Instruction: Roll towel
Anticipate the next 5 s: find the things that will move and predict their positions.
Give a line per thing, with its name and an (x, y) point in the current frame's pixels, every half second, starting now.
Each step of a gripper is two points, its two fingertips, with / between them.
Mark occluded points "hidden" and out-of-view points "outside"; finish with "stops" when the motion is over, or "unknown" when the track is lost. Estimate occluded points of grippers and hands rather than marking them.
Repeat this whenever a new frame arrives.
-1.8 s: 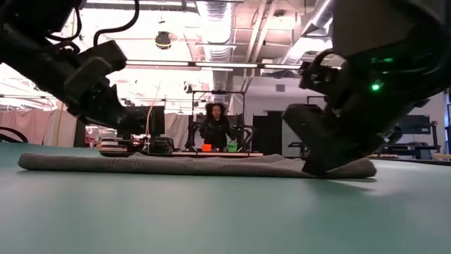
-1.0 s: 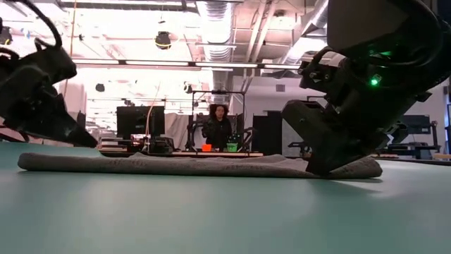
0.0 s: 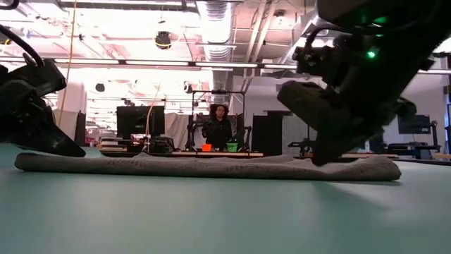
robot's left gripper: (87, 149)/(87, 149) (110, 82)/(110, 82) (147, 66)/(147, 66) (164, 82)/(164, 82) (166, 84)/(166, 84) (166, 88)/(166, 88) (163, 96)/(163, 96) (162, 99)/(162, 99) (161, 101)/(161, 101) (158, 102)/(158, 102) (157, 79)/(157, 79)
robot's right gripper: (315, 163)/(317, 163) (295, 127)/(298, 127) (333, 120)/(331, 108) (372, 139)/(367, 119) (369, 170)/(370, 149) (344, 124)/(346, 106) (364, 183)/(365, 162) (342, 133)/(347, 117) (384, 170)/(371, 147) (394, 182)/(377, 161) (381, 120)/(406, 125)

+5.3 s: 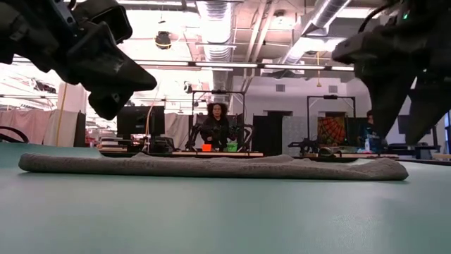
gray towel: (212, 167) (212, 167) (213, 167) (214, 167) (214, 167) (214, 167) (212, 167) (202, 167) (196, 167) stops
robot's left gripper: (157, 74)/(157, 74) (155, 74)/(155, 74) (155, 74)/(155, 74) (154, 75)/(154, 75) (154, 73)/(154, 73) (154, 73)/(154, 73) (155, 73)/(155, 73) (163, 74)/(163, 74) (204, 118)/(204, 118) (202, 141)/(202, 141) (201, 162)/(201, 162)
robot's right gripper: (380, 137)/(413, 145) (378, 162)/(412, 166) (391, 168)/(424, 166) (410, 171)/(447, 168) (377, 151)/(414, 155) (388, 187)/(429, 189) (392, 189)/(397, 189) (366, 161)/(368, 161) (351, 150)/(353, 150) stops

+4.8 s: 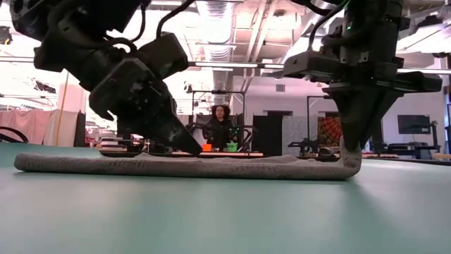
gray towel: (196, 167) (194, 166) (193, 163) (191, 159) (190, 155) (189, 154) (189, 154) (197, 155) (185, 143) (169, 151) (163, 154)
robot's left gripper: (204, 144)/(204, 144) (197, 178)/(197, 178) (198, 177)/(198, 177) (204, 150)/(204, 150) (138, 99)/(138, 99) (105, 119)/(105, 119) (100, 164)/(100, 164) (115, 180)/(115, 180) (128, 176)/(128, 176) (116, 142)/(116, 142) (50, 130)/(50, 130)
robot's right gripper: (352, 149)/(354, 149) (353, 148)/(355, 148) (269, 82)/(271, 83) (222, 59)/(223, 60) (224, 61)/(226, 63) (226, 64)/(227, 66) (227, 66)/(229, 67) (225, 63)/(226, 64) (172, 17)/(174, 20) (150, 39)/(151, 41) (144, 47)/(145, 49)

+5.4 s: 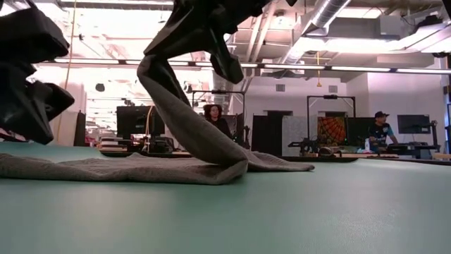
gray towel: (163, 153) (163, 153) (159, 145) (152, 143) (139, 147) (134, 159) (130, 155) stops
robot's left gripper: (52, 132)/(52, 132) (34, 163)/(34, 163) (31, 171)/(31, 171) (32, 171)/(32, 171) (51, 168)/(51, 168) (14, 149)/(14, 149) (26, 151)/(26, 151) (31, 159)/(31, 159) (91, 135)/(91, 135) (102, 165)/(102, 165) (112, 171)/(112, 171)
robot's right gripper: (146, 49)/(148, 52) (149, 53)/(150, 56) (138, 22)/(139, 25) (132, 13)/(133, 16) (75, 33)/(77, 36) (75, 93)/(77, 95) (71, 54)/(73, 56) (73, 33)/(75, 36) (73, 19)/(75, 23) (69, 8)/(71, 13) outside

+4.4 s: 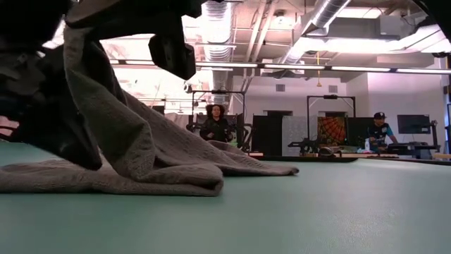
gray towel: (131, 154) (131, 152) (129, 157) (123, 160) (116, 157) (112, 159) (106, 165) (104, 160) (102, 155) (105, 169) (106, 170)
robot's left gripper: (102, 159)/(102, 159) (111, 172)/(111, 172) (109, 173)/(109, 173) (96, 168)/(96, 168) (98, 173)/(98, 173) (99, 174)/(99, 174) (96, 158)/(96, 158) (107, 138)/(107, 138) (110, 111)/(110, 111) (99, 30)/(99, 30) (37, 50)/(37, 50)
robot's right gripper: (71, 12)/(74, 16) outside (77, 7)/(79, 12) (73, 43)/(75, 47) (43, 7)/(47, 16) outside/(50, 30) (67, 39)/(94, 83) (114, 102)/(122, 111) (145, 172)/(146, 173) (159, 192)/(161, 192) (154, 189)/(156, 190)

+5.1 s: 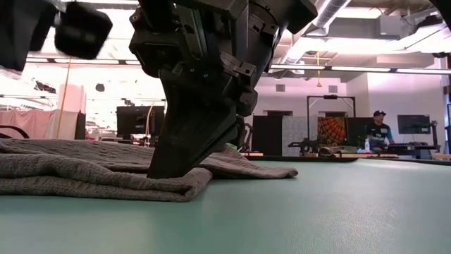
gray towel: (106, 170) (106, 170) (111, 170) (115, 170) (115, 171) (115, 171) (115, 168) (115, 171) (113, 173) (105, 175) (103, 175)
robot's left gripper: (31, 59)/(31, 59) (66, 140)/(66, 140) (91, 170)/(91, 170) (79, 121)/(79, 121) (80, 97)/(80, 97) (116, 161)/(116, 161) (131, 153)/(131, 153) (112, 101)/(112, 101) (89, 100)/(89, 100) (24, 190)/(24, 190) (22, 87)/(22, 87)
robot's right gripper: (153, 189)/(154, 189) (152, 189)/(154, 190) (158, 194)/(159, 195) (166, 200)/(167, 200) (163, 198)/(165, 199) (163, 198)/(164, 199) (167, 203)/(168, 204) (163, 219)/(164, 219) (165, 220)/(167, 221) (168, 222)/(169, 223) (169, 223)/(170, 223)

